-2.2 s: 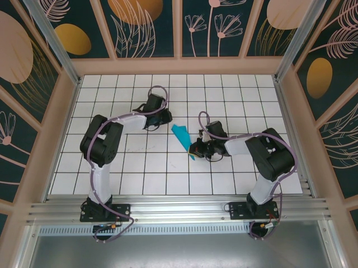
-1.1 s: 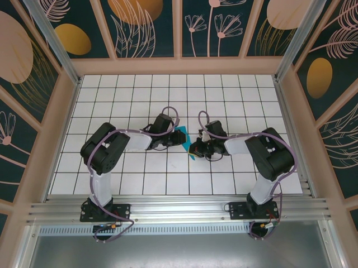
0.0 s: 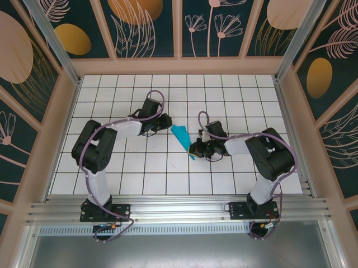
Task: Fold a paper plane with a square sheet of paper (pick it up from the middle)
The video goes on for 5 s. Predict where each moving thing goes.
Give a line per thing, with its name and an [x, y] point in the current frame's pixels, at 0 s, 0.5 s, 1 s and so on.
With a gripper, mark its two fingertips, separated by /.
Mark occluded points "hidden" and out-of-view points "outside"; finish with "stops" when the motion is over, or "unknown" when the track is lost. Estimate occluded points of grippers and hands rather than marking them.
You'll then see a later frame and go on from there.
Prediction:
robot's left gripper: [168, 123]/[171, 123] [188, 135]/[190, 134] [186, 139]/[188, 138] [186, 139]/[188, 138] [186, 139]/[187, 138] [185, 138]/[189, 138] [174, 129]/[185, 127] [172, 137]/[180, 135] [169, 141]/[173, 140] stops
robot's right gripper: [189, 153]/[189, 153] [189, 153]/[189, 153] [189, 153]/[189, 153] [187, 153]/[187, 153] [189, 157]/[189, 158] [195, 162]/[195, 162] [203, 146]/[207, 148] [197, 141]/[202, 143] [190, 141]/[195, 143] [182, 141]/[188, 143] [179, 144]/[185, 145]

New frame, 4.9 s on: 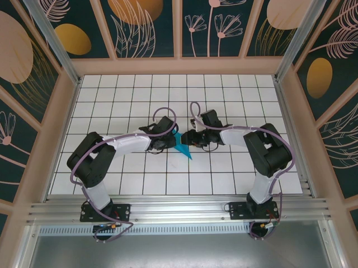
blue paper plane: [178, 142] [178, 142] [178, 142] [184, 136] [189, 131] [189, 133] stops
robot's left gripper: [168, 142]/[171, 142] [168, 142]/[171, 142] [168, 142]/[171, 142] [169, 140]/[175, 138] [158, 128]/[167, 126] [155, 131]/[164, 129] [155, 131]/[164, 129] [149, 129]/[159, 125] [104, 132]/[123, 123] [90, 132]/[110, 124] [94, 124]/[114, 119]
robot's right gripper: [181, 142]/[187, 143] [177, 146]/[184, 147] [179, 145]/[183, 145] [181, 145]/[181, 145] [192, 135]/[193, 135] [193, 139]/[194, 139] [190, 138]/[194, 138] [191, 117]/[203, 117] [249, 120]/[267, 126] [243, 120]/[260, 123] [243, 121]/[261, 124]

